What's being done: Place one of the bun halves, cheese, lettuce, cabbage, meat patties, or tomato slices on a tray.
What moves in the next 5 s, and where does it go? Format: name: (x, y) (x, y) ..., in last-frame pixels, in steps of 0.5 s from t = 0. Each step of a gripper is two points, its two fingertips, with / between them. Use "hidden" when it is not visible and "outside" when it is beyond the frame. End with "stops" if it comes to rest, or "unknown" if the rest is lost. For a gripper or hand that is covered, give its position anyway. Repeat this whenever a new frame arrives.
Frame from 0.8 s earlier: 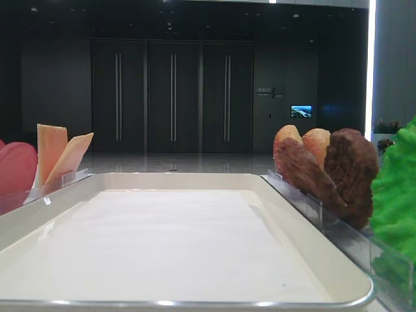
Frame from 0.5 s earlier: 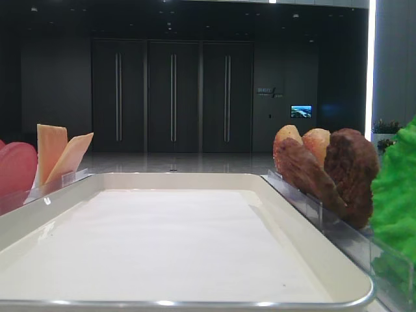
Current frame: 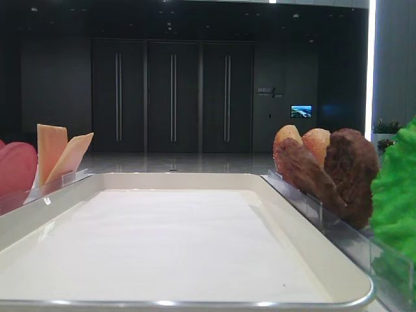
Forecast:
toasted bottom bun half: hidden hidden hidden hidden hidden hidden hidden (145, 135) (194, 178) (191, 186) (171, 210)
robot's left gripper: outside outside outside outside outside outside (33, 85)/(50, 82) (169, 144)/(181, 136) (188, 171)/(199, 164) (185, 181)/(197, 174) (129, 194)/(167, 169)

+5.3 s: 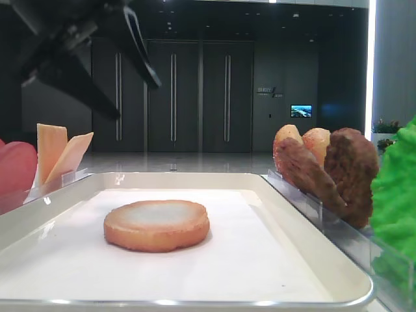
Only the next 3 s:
robot's left gripper: (122, 109)/(157, 83) outside/(32, 77) outside outside stops

